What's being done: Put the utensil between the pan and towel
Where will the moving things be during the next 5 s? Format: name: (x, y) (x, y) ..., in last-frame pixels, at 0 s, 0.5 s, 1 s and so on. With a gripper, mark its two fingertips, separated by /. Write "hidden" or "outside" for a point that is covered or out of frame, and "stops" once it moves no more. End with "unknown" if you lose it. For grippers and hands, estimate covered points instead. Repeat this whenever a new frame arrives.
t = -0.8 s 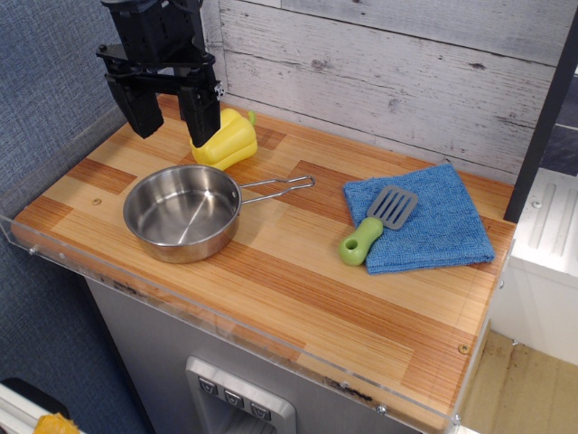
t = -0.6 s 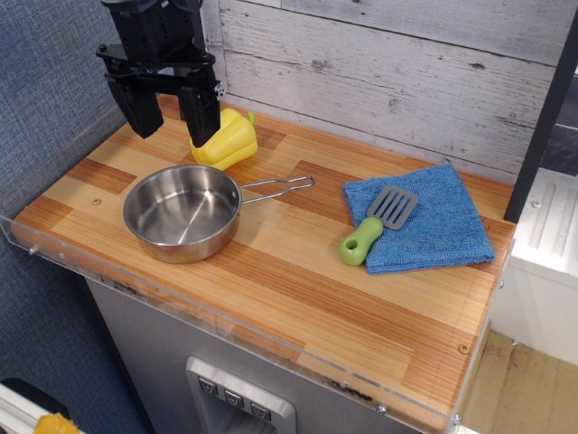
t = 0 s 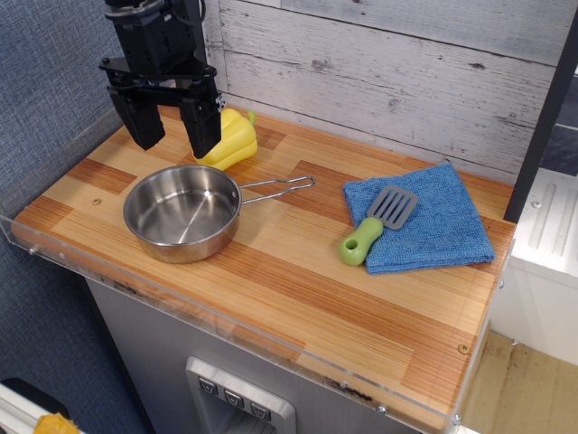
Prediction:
gray spatula with green handle: (379, 224) (379, 224) (379, 224) (379, 224) (407, 236) (414, 237) stops
folded blue towel: (421, 221) (421, 221) (421, 221) (421, 221) (435, 221) (439, 222) stops
black robot gripper: (149, 147)/(201, 156) (189, 147)/(244, 158) (236, 164)/(293, 179) (284, 212)/(340, 230) (321, 235)/(376, 259) (314, 202)/(374, 222) (311, 182)/(375, 201) (339, 218)/(409, 240) (355, 236)/(426, 259) (359, 265)/(426, 288) (368, 277)/(422, 297)

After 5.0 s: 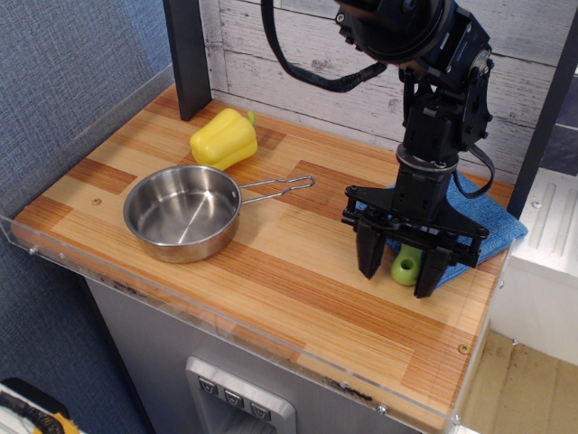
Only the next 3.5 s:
gray spatula with green handle: (415, 237) (411, 227) (408, 180) (299, 165) (263, 211) (287, 254) (307, 258) (316, 256)
black robot gripper: (368, 277)/(422, 297) (372, 270)/(417, 286) (371, 228)/(414, 238) (266, 212)/(308, 219) (221, 260)/(258, 270) (243, 298)/(274, 312) (254, 307)/(298, 328) (255, 312)/(312, 339)

